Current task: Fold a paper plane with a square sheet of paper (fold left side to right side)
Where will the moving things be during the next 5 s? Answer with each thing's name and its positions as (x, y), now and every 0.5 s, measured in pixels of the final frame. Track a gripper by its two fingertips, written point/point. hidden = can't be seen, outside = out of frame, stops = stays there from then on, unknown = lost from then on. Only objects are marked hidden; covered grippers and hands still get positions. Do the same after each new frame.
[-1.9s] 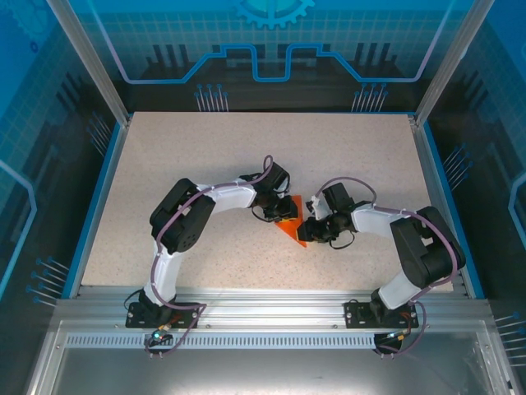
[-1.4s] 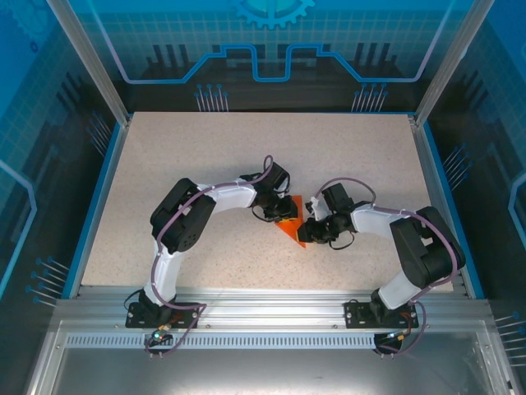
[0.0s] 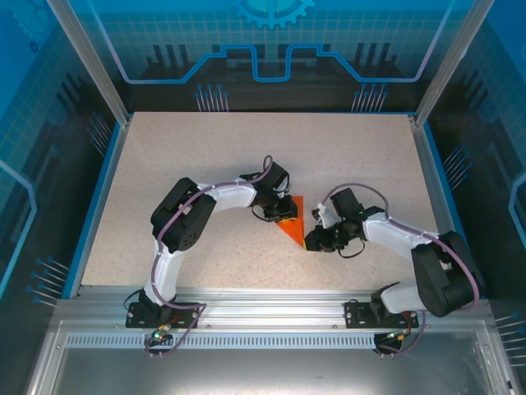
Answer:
robot's left gripper: (290, 219)/(295, 218) (290, 219)/(295, 218) (285, 210)/(293, 207) (288, 212)/(293, 210) (292, 217)/(298, 216) (292, 215)/(297, 213) (290, 204)/(296, 202) (278, 179)/(285, 176) (275, 182)/(283, 180) (294, 206)/(302, 204) (295, 207)/(302, 205)
robot's right gripper: (304, 248)/(308, 249) (298, 236)/(300, 237) (302, 239)/(304, 240) (302, 239)/(304, 240) (302, 240)/(304, 240) (302, 240)/(304, 240) (302, 240)/(304, 240) (302, 240)/(304, 240) (302, 240)/(304, 240) (301, 239)/(304, 239) (300, 228)/(303, 229)

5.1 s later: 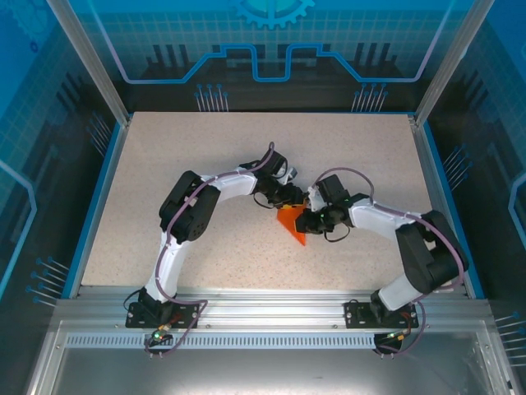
robot's left gripper: (295, 207)/(302, 205) (295, 206)/(302, 204) (294, 206)/(302, 204) (294, 207)/(302, 205) (294, 207)/(302, 205) (293, 206)/(302, 204) (295, 209)/(303, 208) (298, 210)/(305, 209) (292, 217)/(295, 216) (297, 222)/(299, 222) (298, 223)/(300, 222)
robot's right gripper: (296, 229)/(299, 229) (294, 224)/(297, 224) (297, 233)/(300, 233) (301, 246)/(303, 246) stops

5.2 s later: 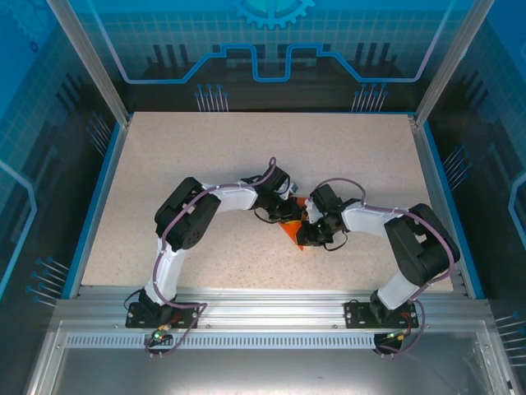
orange folded paper: (294, 218) (294, 218) (294, 218) (294, 218) (294, 218) (295, 216) (299, 177) (304, 176) (309, 175) (305, 185) (299, 198)
robot's left gripper: (298, 221)/(300, 220) (292, 208)/(294, 207) (274, 190)/(281, 187) (276, 200)/(287, 196) (292, 210)/(299, 208) (299, 205)/(300, 205) (303, 164)/(303, 163) (305, 161)/(306, 160) (272, 166)/(285, 163) (207, 184)/(228, 180) (189, 188)/(213, 182)
robot's right gripper: (299, 243)/(301, 244) (299, 244)/(301, 244) (296, 242)/(301, 242) (314, 206)/(332, 207) (322, 218)/(339, 220) (320, 217)/(339, 221) (313, 201)/(321, 210) (306, 194)/(308, 198) (314, 194)/(314, 194) (317, 203)/(317, 203) (305, 209)/(305, 207)

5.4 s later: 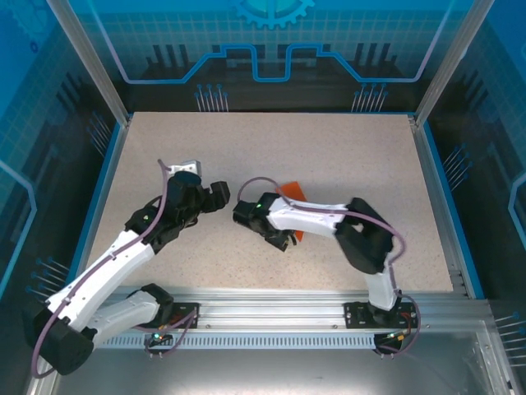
orange folded paper: (294, 208) (294, 208) (295, 208) (294, 211) (296, 212) (301, 211) (302, 215) (299, 223) (299, 225) stops
robot's left gripper: (198, 192)/(223, 187) (250, 206)/(268, 200) (281, 206)/(293, 201) (290, 205)/(291, 204) (290, 205)/(291, 205) (291, 207)/(293, 206) (262, 191)/(276, 192) (277, 229)/(293, 239) (296, 236)/(311, 248) (291, 239)/(304, 250) (295, 243)/(309, 255)
robot's right gripper: (288, 238)/(300, 217) (302, 220)/(326, 215) (314, 221)/(329, 225) (319, 212)/(332, 217) (310, 202)/(318, 206) (309, 203)/(309, 203) (310, 207)/(310, 207) (309, 214)/(310, 214) (312, 215)/(313, 216) (310, 218)/(311, 219) (313, 221)/(316, 223)

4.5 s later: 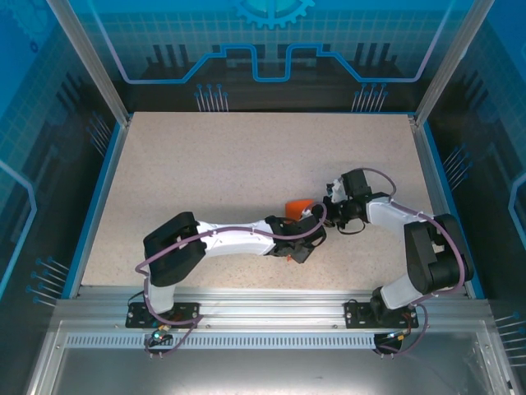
orange folded paper: (299, 226) (300, 228) (300, 229) (300, 230) (298, 230) (296, 230) (295, 231) (296, 230) (296, 230) (294, 228) (291, 215)
robot's left gripper: (291, 239)/(304, 250) (295, 243)/(309, 255) (294, 243)/(307, 255) (294, 244)/(303, 253) (296, 236)/(310, 249) (291, 240)/(306, 254) (288, 241)/(301, 254) (282, 229)/(300, 242) (273, 232)/(292, 238) (283, 235)/(288, 236) (280, 219)/(281, 219)
robot's right gripper: (310, 218)/(311, 218) (313, 221)/(315, 223) (313, 223)/(316, 226) (312, 223)/(317, 226) (311, 223)/(316, 227) (310, 223)/(315, 226) (309, 224)/(314, 227) (312, 216)/(320, 220) (313, 215)/(325, 220) (311, 218)/(322, 223) (303, 210)/(310, 214)

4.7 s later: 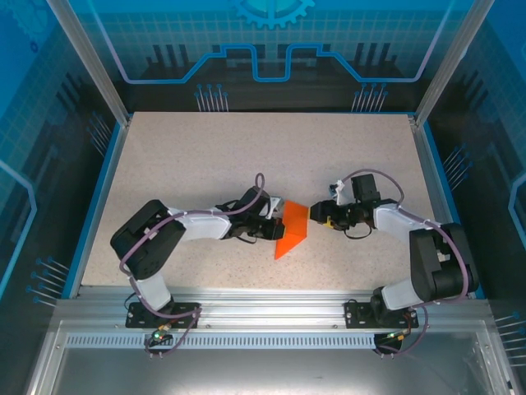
orange folded paper: (292, 227) (290, 207) (289, 202) stops
robot's left gripper: (283, 233)/(283, 233) (281, 214)/(281, 214) (281, 208)/(282, 208) (281, 208)/(283, 207) (267, 206)/(280, 206) (278, 219)/(292, 226) (281, 217)/(296, 229) (278, 217)/(290, 228) (283, 221)/(289, 227) (284, 222)/(285, 223) (286, 216)/(286, 217)
robot's right gripper: (308, 216)/(318, 221) (300, 208)/(306, 212) (298, 200)/(299, 200) (298, 197)/(298, 197) (298, 203)/(298, 203) (297, 203)/(298, 203) (297, 203)/(297, 203) (297, 203)/(297, 203) (297, 203)/(297, 203) (296, 202)/(297, 202) (300, 187)/(311, 193)

